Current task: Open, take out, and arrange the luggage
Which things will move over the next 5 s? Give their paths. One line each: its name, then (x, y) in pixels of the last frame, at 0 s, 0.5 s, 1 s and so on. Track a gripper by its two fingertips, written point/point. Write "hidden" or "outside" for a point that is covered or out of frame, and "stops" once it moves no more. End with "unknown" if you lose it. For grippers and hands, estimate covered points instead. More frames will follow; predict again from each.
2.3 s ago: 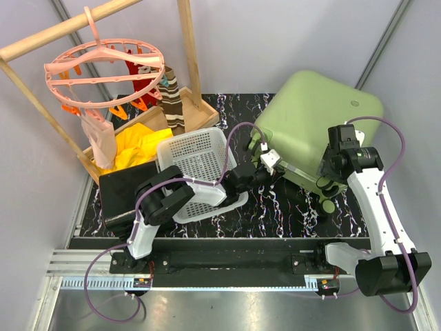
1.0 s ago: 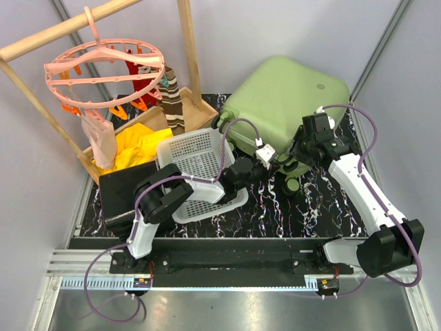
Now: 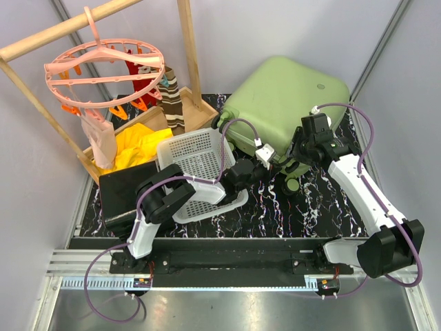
green hard-shell suitcase: (284, 116) (286, 117) (287, 120) (288, 122) (288, 122) (288, 122) (288, 122) (288, 122) (288, 122) (293, 119) (294, 117)
white perforated plastic basket: (202, 174) (202, 174) (202, 174) (202, 174) (202, 174) (202, 174) (202, 174) (202, 174) (202, 174) (205, 172) (208, 168)
robot's left gripper: (283, 169)/(283, 169) (285, 170)/(285, 170) (292, 177)/(292, 177) (296, 180)/(296, 180) (297, 181)/(297, 181) (297, 179)/(304, 191) (286, 173)/(298, 197) (221, 140)/(242, 145) (220, 140)/(234, 142) (225, 132)/(234, 135) (224, 124)/(236, 127)
robot's right gripper: (286, 155)/(297, 158) (286, 156)/(299, 159) (283, 160)/(303, 164) (289, 164)/(304, 167) (293, 164)/(303, 166) (293, 163)/(304, 166) (292, 149)/(316, 154) (290, 160)/(313, 165) (285, 170)/(301, 174) (283, 164)/(296, 170) (276, 159)/(288, 166)

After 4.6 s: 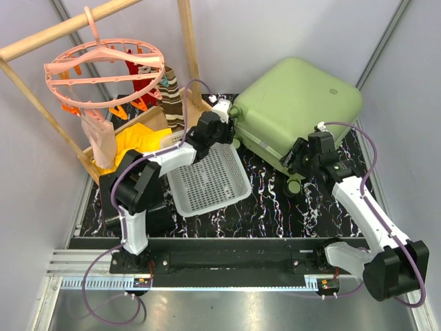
robot's left gripper: (226, 129)/(235, 132) (221, 123)/(237, 129) (231, 117)/(249, 131) (264, 149)/(277, 168) (281, 152)/(292, 169) (284, 155)/(296, 170) (289, 158)/(296, 165) (289, 158)/(296, 160) (291, 157)/(297, 157) (295, 159)/(300, 158) (295, 159)/(300, 158)
robot's right gripper: (282, 162)/(294, 168) (274, 159)/(286, 165) (270, 157)/(282, 164) (292, 151)/(313, 159) (296, 168)/(315, 175) (296, 175)/(309, 180) (288, 176)/(297, 179) (282, 174)/(291, 176) (284, 170)/(292, 172) (282, 173)/(289, 175) (284, 171)/(288, 172)

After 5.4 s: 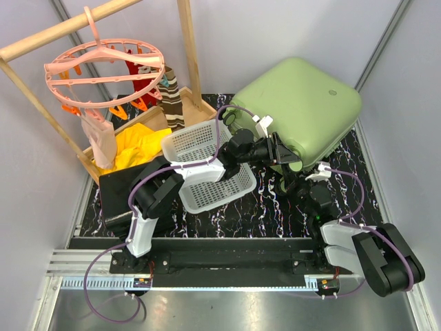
robot's left gripper: (295, 159)/(300, 158) (293, 159)/(298, 158) (290, 158)/(295, 157) (288, 157)/(293, 156) (287, 156)/(292, 155) (288, 156)/(294, 155) (289, 157)/(295, 156) (291, 158)/(296, 157) (289, 157)/(295, 157) stops
robot's right gripper: (285, 171)/(286, 171) (291, 173)/(291, 173) (298, 172)/(298, 172) (280, 171)/(288, 172) (276, 169)/(284, 170) (277, 169)/(282, 169) (278, 168)/(281, 168) (282, 168)/(282, 168) (300, 171)/(300, 171) (292, 170)/(293, 170) (282, 170)/(287, 170)

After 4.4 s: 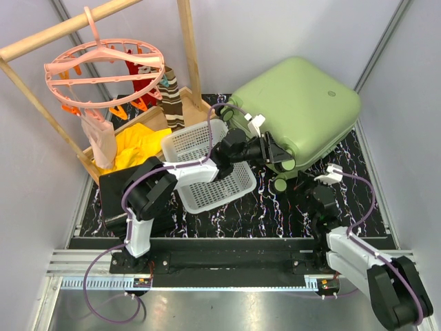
robot's right gripper: (300, 171)/(300, 171) (283, 169)/(289, 170) (280, 171)/(286, 171) (278, 170)/(284, 170) (283, 170)/(283, 170) (288, 168)/(288, 168) (284, 168)/(289, 169) (283, 168)/(288, 169) (286, 167)/(290, 169) (286, 167)/(287, 168) (308, 166)/(309, 167)

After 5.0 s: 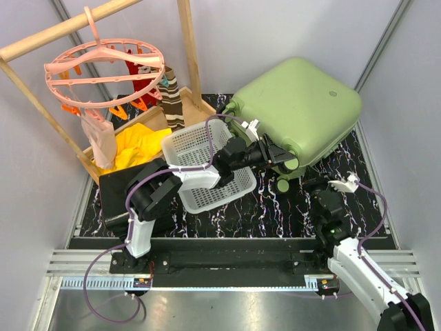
robot's left gripper: (291, 158)/(295, 155) (291, 159)/(295, 156) (291, 159)/(295, 155) (291, 158)/(295, 155) (291, 159)/(296, 156) (293, 160)/(297, 157) (291, 160)/(295, 157) (277, 156)/(282, 154) (269, 154)/(275, 154) (260, 128)/(269, 134) (266, 146)/(283, 160)
robot's right gripper: (308, 166)/(309, 167) (287, 170)/(294, 174) (279, 170)/(287, 173) (278, 169)/(284, 171) (281, 169)/(281, 169) (285, 172)/(285, 172) (295, 175)/(295, 175) (292, 173)/(292, 173) (293, 170)/(293, 170) stops

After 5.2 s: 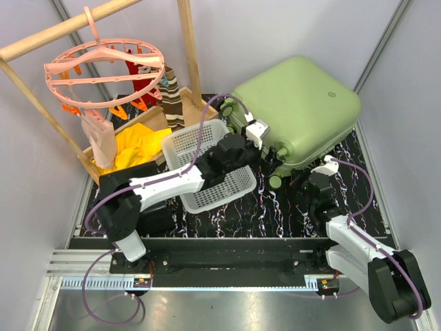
green hard-shell suitcase: (291, 116) (291, 116) (291, 116) (290, 117) (287, 118) (287, 118) (287, 118) (285, 118) stops
robot's left gripper: (264, 147)/(282, 161) (273, 146)/(291, 161) (277, 156)/(285, 164) (271, 156)/(280, 162) (265, 155)/(272, 162) (262, 155)/(269, 162) (265, 156)/(271, 163) (256, 151)/(263, 157) (251, 149)/(258, 155) stops
robot's right gripper: (294, 170)/(294, 170) (295, 170)/(295, 170) (295, 170)/(295, 170) (294, 170)/(294, 170) (296, 169)/(296, 169) (303, 166)/(303, 166) (325, 165)/(325, 165) (306, 164)/(311, 166) (293, 159)/(303, 161) (286, 159)/(293, 158) (287, 158)/(287, 158)

